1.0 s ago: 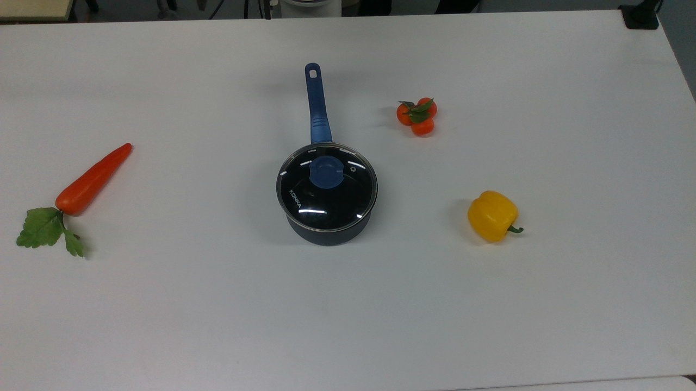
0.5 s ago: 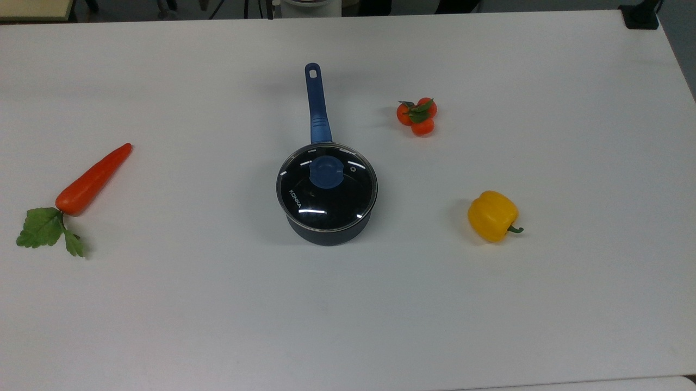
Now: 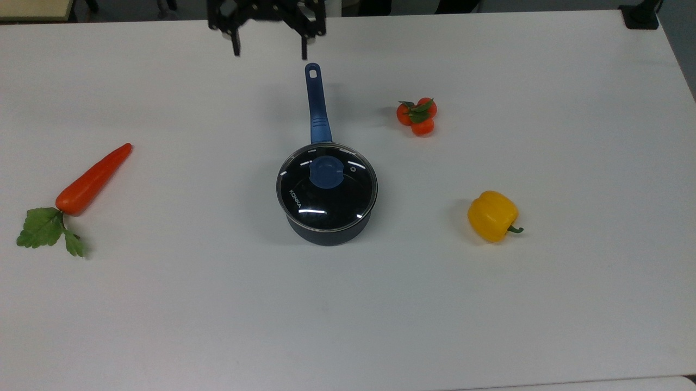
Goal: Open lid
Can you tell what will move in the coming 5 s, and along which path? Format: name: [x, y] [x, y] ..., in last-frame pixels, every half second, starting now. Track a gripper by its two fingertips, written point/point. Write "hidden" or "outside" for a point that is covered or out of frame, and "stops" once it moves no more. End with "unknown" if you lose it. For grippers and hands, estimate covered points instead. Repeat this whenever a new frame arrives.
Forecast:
glass lid with blue knob: [327, 187] [327, 187] [327, 187] [327, 187] [327, 187] [324, 184] [314, 174] [253, 136] [226, 138] [228, 153] [230, 158]
gripper: [241, 54]/[302, 57] [286, 128]/[341, 126] [304, 163]/[357, 159] [301, 169]/[351, 165] [306, 174]/[347, 171] [310, 175]/[343, 173] [298, 159]/[333, 158] [234, 120]/[269, 123] [206, 122]/[238, 126] [213, 141]/[242, 144] [210, 141]/[244, 145]

